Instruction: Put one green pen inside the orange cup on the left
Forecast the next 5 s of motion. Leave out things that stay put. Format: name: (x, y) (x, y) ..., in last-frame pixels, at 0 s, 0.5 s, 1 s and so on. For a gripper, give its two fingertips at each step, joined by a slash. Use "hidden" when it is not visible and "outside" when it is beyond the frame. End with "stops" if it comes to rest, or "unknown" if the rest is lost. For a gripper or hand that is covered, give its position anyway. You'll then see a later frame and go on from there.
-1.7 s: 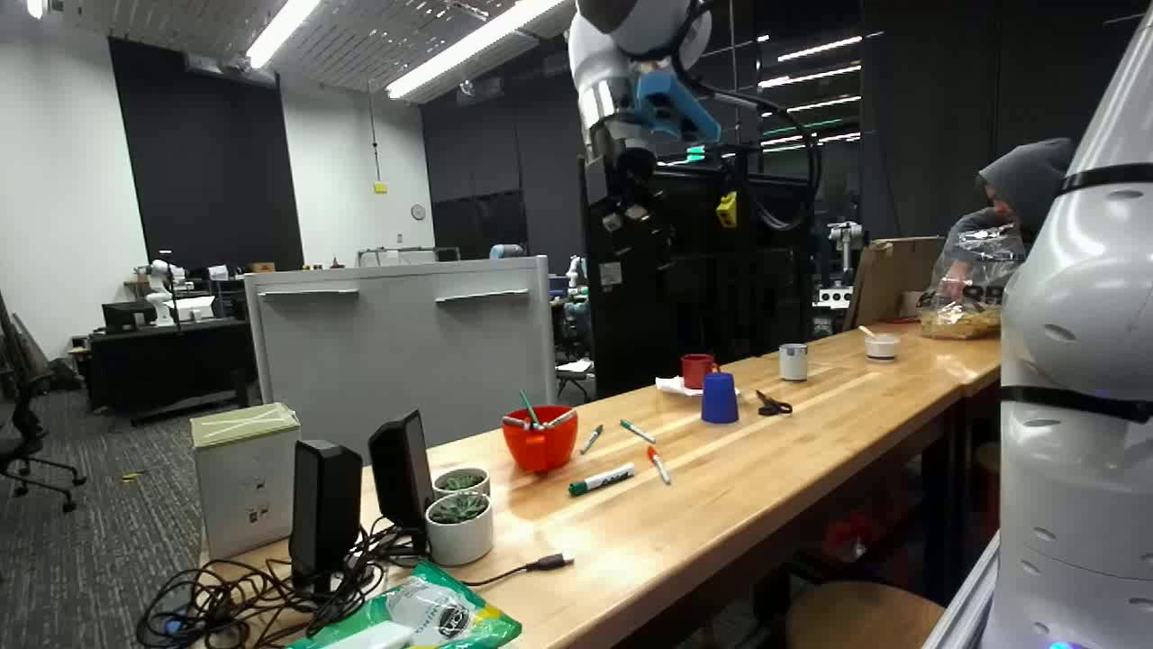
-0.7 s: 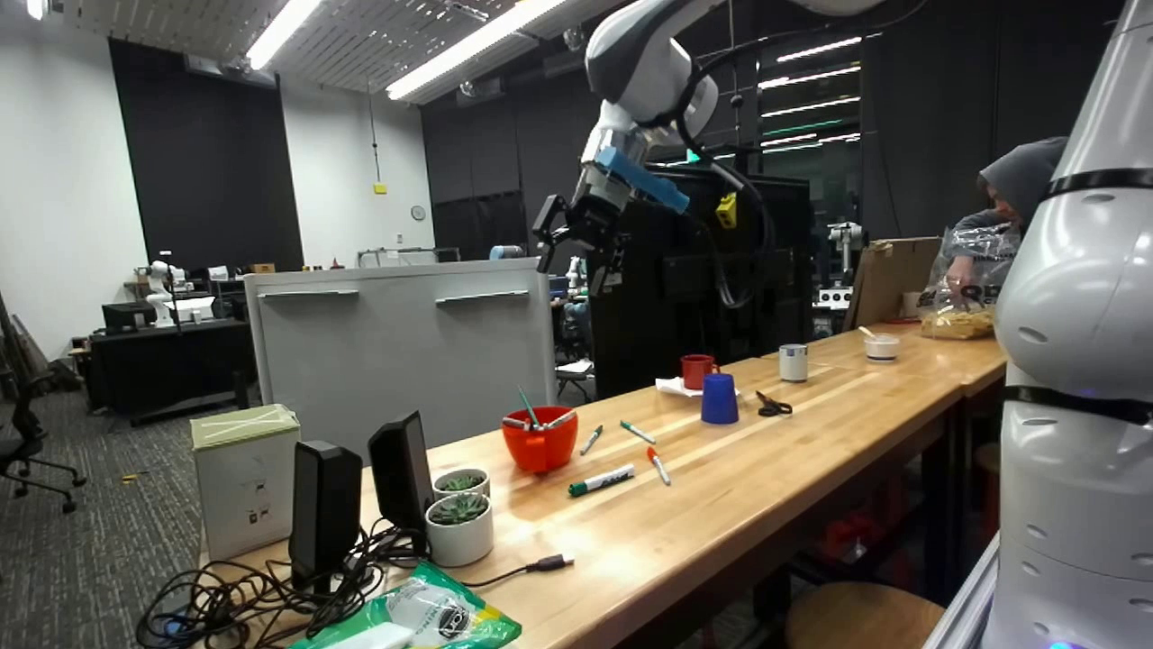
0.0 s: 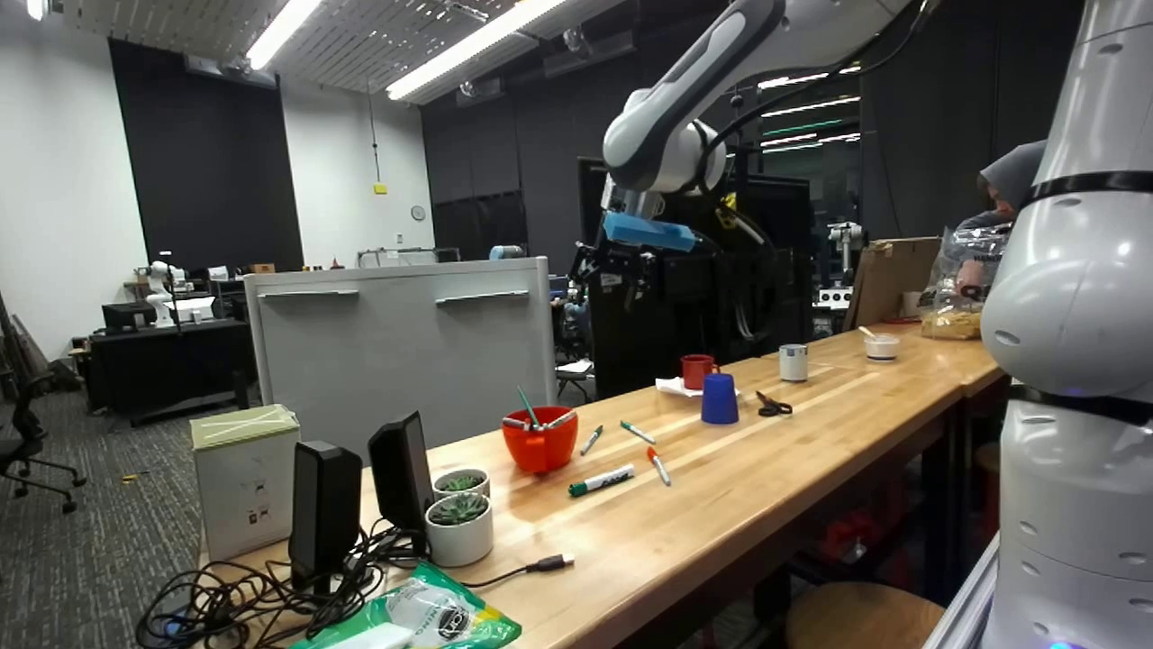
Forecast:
gripper: (625, 310)/(580, 305) (636, 306)/(590, 302) (653, 328)/(608, 327) (672, 353)/(628, 354) (681, 374)/(639, 377) (689, 394)/(647, 398) (690, 397)/(648, 402) (694, 411)/(653, 417) (690, 417)/(650, 425) (680, 423)/(641, 432) (678, 430)/(638, 440)

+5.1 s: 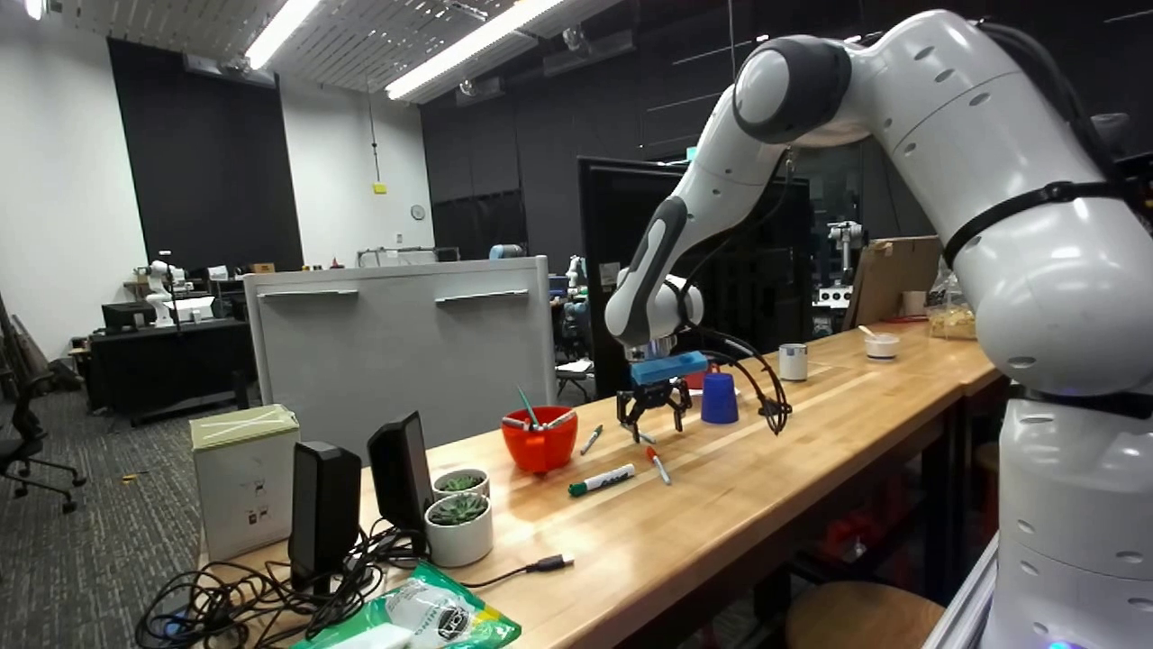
green-capped pen: (638, 431) (641, 431) (638, 427) (626, 416) (614, 405) (596, 395) (579, 387) (563, 387) (558, 394) (551, 395) (543, 393)
gripper: (678, 431)/(638, 441) (664, 433)/(641, 439) (654, 436)/(650, 437) (647, 431)/(642, 432) (625, 414)/(620, 415) (606, 400)/(602, 402) (589, 393)/(585, 395) (576, 394)/(571, 397) (569, 408)/(565, 411) (572, 411)/(568, 413) (562, 409)/(557, 411)

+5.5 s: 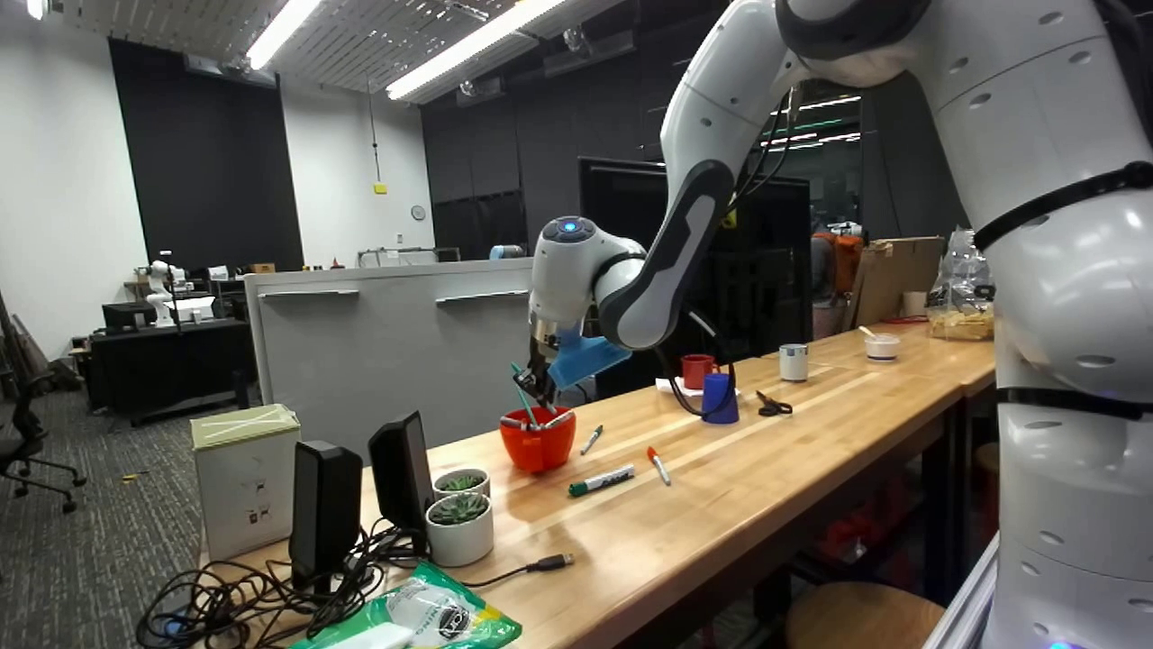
green-capped pen: (535, 391) (539, 396) (543, 400) (545, 403) (550, 413) (552, 419) stops
gripper: (546, 400)/(541, 403) (543, 405)/(539, 407) (555, 415)/(550, 417) (556, 414)/(552, 417) (564, 416)/(543, 427) (570, 413)/(533, 432) (568, 410)/(530, 430) (571, 400)/(533, 418) (594, 394)/(556, 408) (622, 378)/(587, 392) (640, 370)/(607, 385)

